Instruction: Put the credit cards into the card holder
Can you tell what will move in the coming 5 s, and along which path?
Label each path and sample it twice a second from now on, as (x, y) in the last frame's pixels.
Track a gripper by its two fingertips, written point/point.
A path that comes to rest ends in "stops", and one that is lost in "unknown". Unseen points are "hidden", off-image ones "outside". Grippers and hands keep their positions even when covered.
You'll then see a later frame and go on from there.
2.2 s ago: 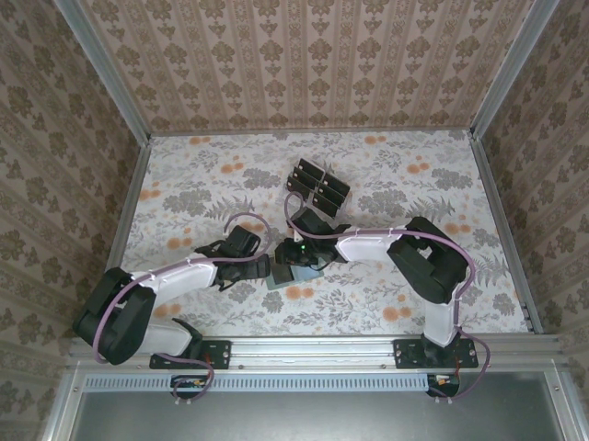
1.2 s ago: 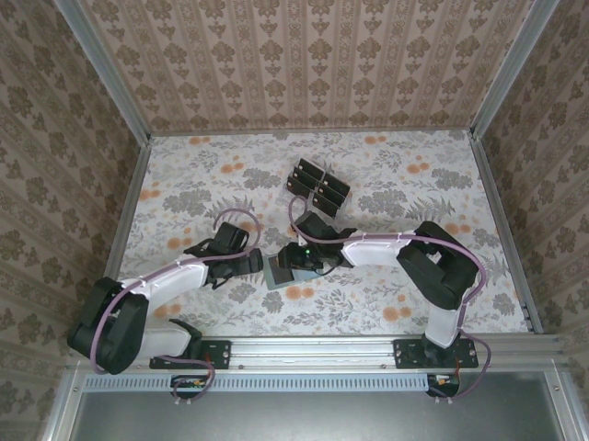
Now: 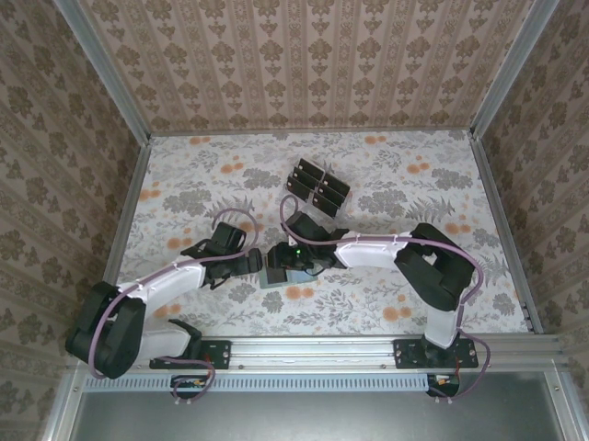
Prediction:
robot's left gripper: (223, 265)/(254, 260) (222, 264)/(253, 260) (220, 267)/(251, 263) (221, 267)/(252, 263) (221, 261)/(252, 256) (225, 264)/(257, 260) (228, 266)/(260, 263) (233, 263)/(265, 261) (239, 262)/(271, 262) (246, 266)/(278, 269) (257, 262)/(288, 267)
robot's right gripper: (270, 262)/(281, 263) (273, 261)/(285, 261) (274, 264)/(287, 264) (272, 264)/(285, 264) (275, 256)/(288, 255) (286, 255)/(300, 252) (292, 259)/(305, 255) (291, 260)/(304, 257) (279, 260)/(292, 259) stops

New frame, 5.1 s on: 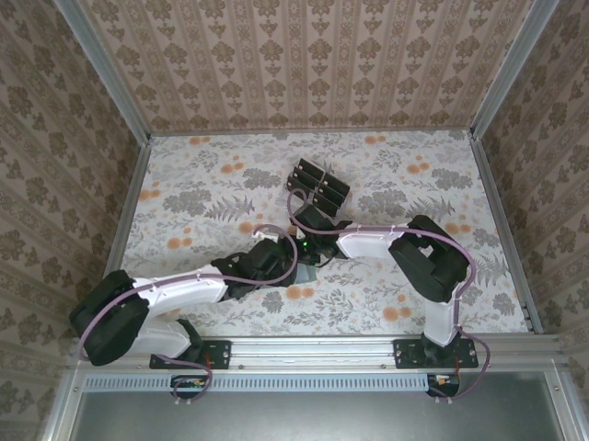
robot's left gripper: (258, 261)/(289, 267) (253, 264)/(285, 269) (250, 268)/(281, 272) (250, 268)/(281, 272) (245, 265)/(276, 268) (223, 270)/(256, 267) (220, 268)/(252, 262) (221, 258)/(253, 252) stops
robot's right gripper: (277, 257)/(292, 259) (277, 256)/(292, 258) (281, 249)/(296, 252) (283, 256)/(298, 259) (272, 257)/(287, 260) (256, 259)/(271, 261) (271, 231)/(288, 229) (313, 206)/(326, 199) (321, 204)/(331, 197) (323, 203)/(327, 200) (323, 203)/(324, 202)

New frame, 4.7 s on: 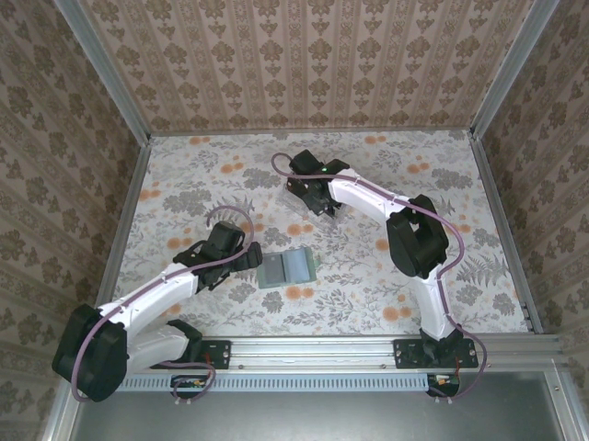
black credit card: (321, 204) (314, 205) (315, 189) (302, 230) (290, 253) (288, 255) (292, 261) stops
robot's left gripper: (222, 258)/(253, 252) (223, 258)/(254, 252) (223, 258)/(254, 252) (225, 259)/(256, 254) (230, 263)/(261, 261) (232, 267)/(264, 266) stops
robot's right gripper: (323, 203)/(327, 201) (323, 203)/(323, 203) (323, 189)/(323, 189) (305, 218)/(305, 218) (295, 251)/(295, 251) (292, 251)/(292, 251) (297, 259)/(297, 259) (297, 258)/(297, 258) (295, 257)/(295, 257) stops

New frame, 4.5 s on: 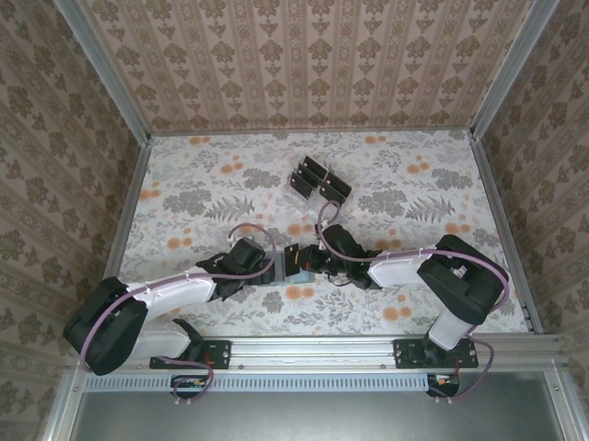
black credit card: (292, 260) (291, 260) (290, 259) (290, 260) (291, 261) (290, 262) (289, 263) (288, 265) (287, 267) (283, 267) (280, 267)
robot's left gripper: (235, 268)/(266, 267) (235, 268)/(266, 267) (235, 268)/(266, 267) (235, 268)/(266, 267) (235, 268)/(266, 267) (235, 268)/(266, 267) (235, 268)/(266, 267) (235, 268)/(266, 267) (235, 268)/(266, 267) (235, 268)/(266, 267) (223, 275)/(255, 271)
robot's right gripper: (297, 258)/(297, 258) (295, 254)/(295, 254) (296, 257)/(296, 257) (296, 257)/(296, 257) (298, 259)/(298, 259) (297, 261)/(297, 261) (295, 262)/(295, 262) (295, 265)/(295, 265) (292, 266)/(292, 266) (286, 265)/(286, 265) (283, 265)/(293, 267)

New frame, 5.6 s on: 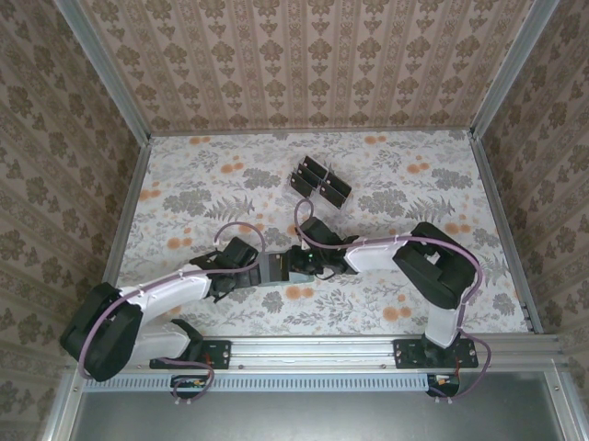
robot's left gripper: (219, 277)/(250, 272) (219, 276)/(250, 272) (219, 276)/(250, 272) (214, 270)/(246, 263) (215, 270)/(246, 262) (218, 270)/(249, 263) (224, 271)/(255, 266) (239, 266)/(270, 265) (247, 266)/(278, 269) stops
robot's right gripper: (283, 265)/(289, 266) (280, 266)/(282, 266) (272, 266)/(279, 267) (273, 262)/(287, 263) (277, 251)/(292, 248) (285, 258)/(299, 254) (284, 259)/(299, 256) (279, 255)/(293, 256) stops

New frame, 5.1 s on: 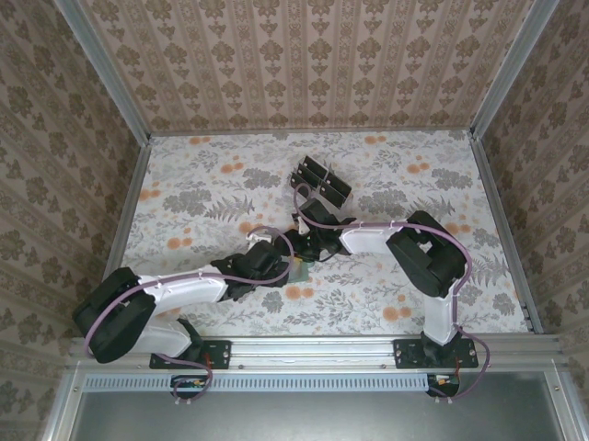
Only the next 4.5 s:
robot's left gripper: (249, 263)/(281, 268) (245, 266)/(276, 269) (243, 267)/(275, 270) (243, 267)/(274, 270) (242, 268)/(274, 271) (242, 268)/(274, 270) (238, 259)/(270, 259) (228, 262)/(260, 260) (219, 266)/(251, 261) (218, 263)/(250, 258)
robot's right gripper: (275, 252)/(289, 256) (280, 250)/(294, 254) (279, 257)/(292, 261) (280, 262)/(294, 267) (280, 263)/(294, 268) (277, 261)/(291, 267) (262, 249)/(275, 255) (253, 252)/(267, 257) (280, 184)/(296, 185) (294, 179)/(305, 175)

